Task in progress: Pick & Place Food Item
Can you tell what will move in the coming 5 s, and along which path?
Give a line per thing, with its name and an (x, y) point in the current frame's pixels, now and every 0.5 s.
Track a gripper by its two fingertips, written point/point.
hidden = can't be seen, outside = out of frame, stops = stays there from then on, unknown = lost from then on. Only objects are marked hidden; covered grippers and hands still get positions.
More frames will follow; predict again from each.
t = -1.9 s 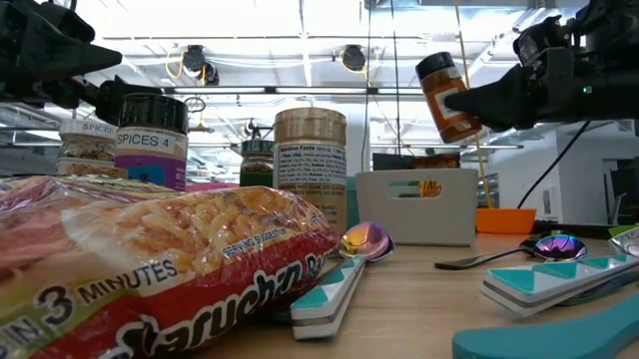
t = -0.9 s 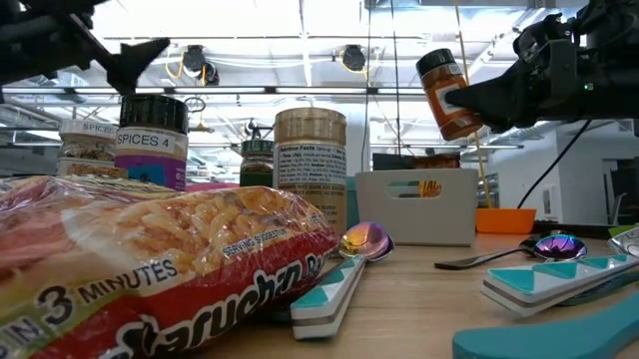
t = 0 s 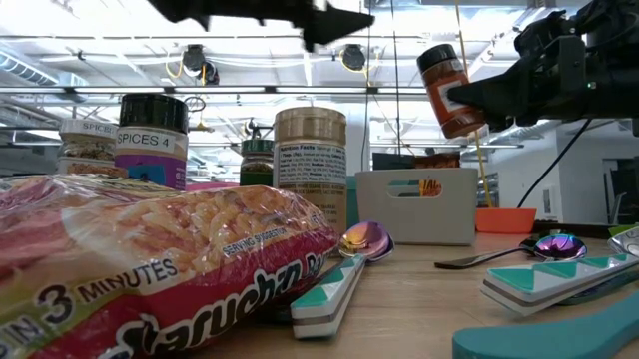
orange spice jar with black lid: (451, 91) (451, 89) (452, 88) (434, 86) (405, 94) (431, 149) (440, 188) (441, 194) stops
robot's left gripper: (382, 20)/outside (431, 64)/(451, 29) (439, 60)/(452, 32) (430, 58)/(441, 40) (390, 56)/(401, 45) (424, 124)/(439, 119) (434, 147)/(449, 145) (433, 148)/(460, 145) (402, 94)/(411, 74) (300, 42)/(306, 12) (293, 51)/(302, 24)
robot's right gripper: (459, 106)/(454, 110) (460, 105)/(455, 109) (461, 105)/(455, 109) (461, 103)/(454, 110) (460, 72)/(452, 92) (427, 30)/(424, 46) (426, 29)/(422, 46) (426, 33)/(422, 49) (447, 3)/(434, 24) (440, 105)/(431, 110) (460, 167)/(452, 165)

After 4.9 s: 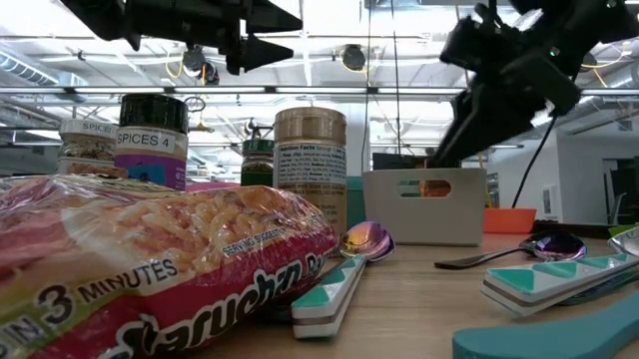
orange spice jar with black lid: (442, 197) (450, 193) (458, 189) (468, 187) (481, 190) (507, 190) (511, 189) (510, 195) (510, 196) (507, 196) (502, 196)
white plastic basket: (423, 206) (432, 199) (440, 191) (451, 188) (465, 192) (494, 194) (499, 194) (498, 203) stops
dark-lidded jar with orange label: (436, 197) (451, 194) (465, 190) (478, 188) (491, 189) (510, 189) (512, 189) (506, 196) (504, 197) (499, 197) (492, 197)
robot's right gripper: (451, 159)/(443, 158) (480, 181)/(475, 179) (484, 169)/(483, 169) (488, 171)/(488, 171) (527, 183)/(526, 183) (558, 170)/(557, 170) (552, 168)/(551, 168) (553, 166)/(542, 167) (561, 130)/(546, 136) (617, 171)/(618, 171) (573, 213)/(573, 213)

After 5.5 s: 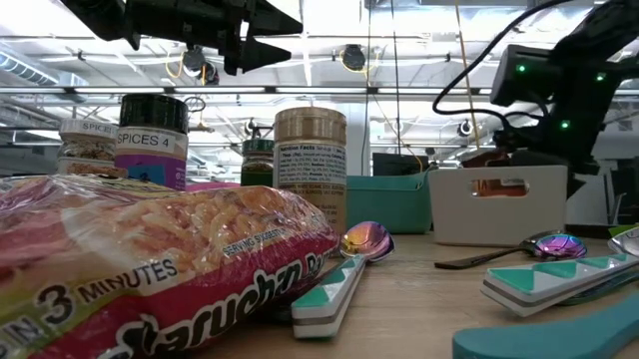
green spice jar: (259, 189) (259, 189) (259, 189) (259, 189) (259, 189) (259, 189) (259, 189) (259, 189) (260, 189) (278, 127) (336, 70)
robot's left gripper: (291, 53)/(302, 28) (291, 54)/(302, 29) (291, 55)/(301, 31) (291, 57)/(301, 32) (290, 63)/(302, 27) (292, 72)/(294, 40) (260, 107)/(248, 93) (267, 136)/(260, 129) (271, 153)/(268, 149) (279, 96)/(282, 88) (336, 11)/outside
robot's right gripper: (535, 208)/(535, 208) (513, 202)/(513, 202) (526, 199)/(526, 199) (511, 148)/(511, 148) (462, 64)/(462, 64) (463, 26)/(463, 26) (463, 28)/(463, 28) (464, 29)/(464, 29) (464, 30)/(464, 30) (463, 29)/(463, 29) (452, 37)/(445, 46)

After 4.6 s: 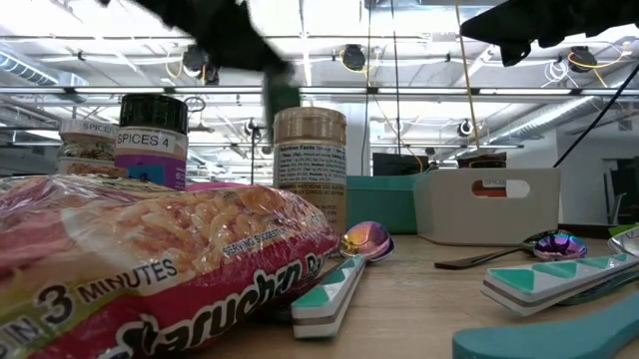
green spice jar: (283, 111) (356, 55) (385, 46) (399, 33) (406, 22) (404, 17) (402, 11) (399, 16) (394, 66) (426, 94) (431, 92)
robot's left gripper: (285, 62)/(290, 54) (353, 13)/outside (382, 6)/outside outside (356, 2)/outside (383, 21)/outside (400, 24)/outside (399, 17)/outside (393, 79)/(402, 64) (429, 104)/(441, 94) (429, 94)/(443, 83)
robot's right gripper: (463, 29)/(463, 29) (435, 44)/(427, 57) (412, 46)/(397, 68) (389, 56)/(382, 67) (418, 26)/(410, 41) (407, 28)/(400, 40) (395, 17)/(388, 31) (394, 37)/(388, 53) (442, 13)/(432, 37) (428, 34)/(423, 48) (451, 41)/(436, 61)

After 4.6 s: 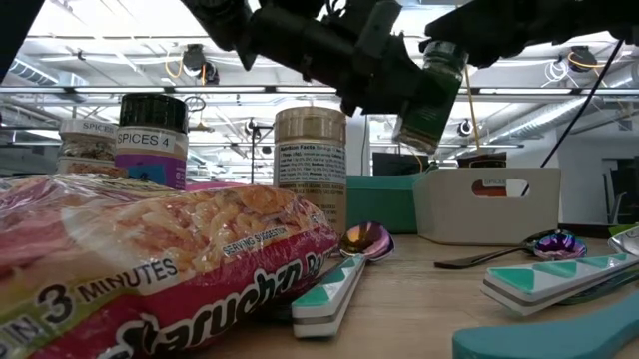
green spice jar: (431, 97) (431, 92) (430, 87) (462, 94) (496, 121) (522, 173) (529, 192) (528, 195) (527, 195) (524, 195) (518, 195)
robot's left gripper: (429, 101)/(442, 91) (429, 94)/(442, 84) (428, 94)/(442, 84) (394, 77)/(409, 58) (376, 66)/(386, 44) (375, 68)/(385, 46) (374, 72)/(383, 50) (373, 73)/(382, 52) (373, 73)/(382, 53) stops
robot's right gripper: (430, 32)/(425, 47) (450, 43)/(436, 63) (443, 42)/(434, 55) (461, 28)/(452, 43) (503, 88)/(498, 99) (518, 128)/(514, 134) (524, 154)/(519, 157) (519, 134)/(508, 138) (505, 73)/(491, 88) (513, 137)/(512, 137) (495, 176)/(495, 176)

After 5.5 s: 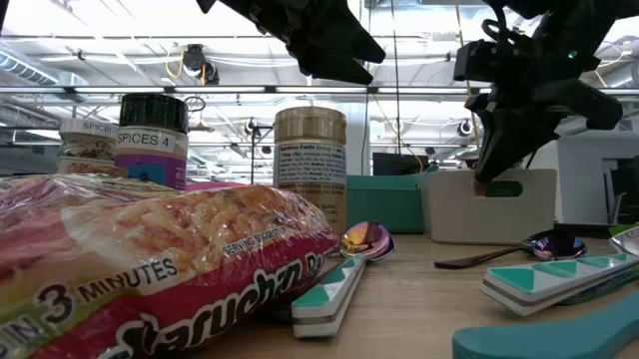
seasoning jar with tan lid: (310, 183) (310, 183) (310, 183) (310, 183) (310, 183) (310, 183) (310, 183) (312, 184) (330, 158) (357, 87) (372, 32)
robot's left gripper: (370, 79)/(380, 59) (367, 69)/(366, 45) (320, 18)/outside (280, 14)/outside (302, 70)/(272, 37) (320, 94)/(293, 64) (338, 138)/(321, 121) (329, 149)/(317, 134) (348, 121)/(347, 105) (370, 47)/(373, 29) (385, 0)/outside
robot's right gripper: (482, 173)/(482, 173) (475, 104)/(475, 104) (489, 32)/(489, 32) (471, 39)/(471, 39) (470, 41)/(470, 41) (470, 41)/(470, 41) (470, 41)/(470, 41) (470, 41)/(470, 41) (470, 41)/(470, 41) (433, 60)/(425, 68) (380, 65)/(368, 80)

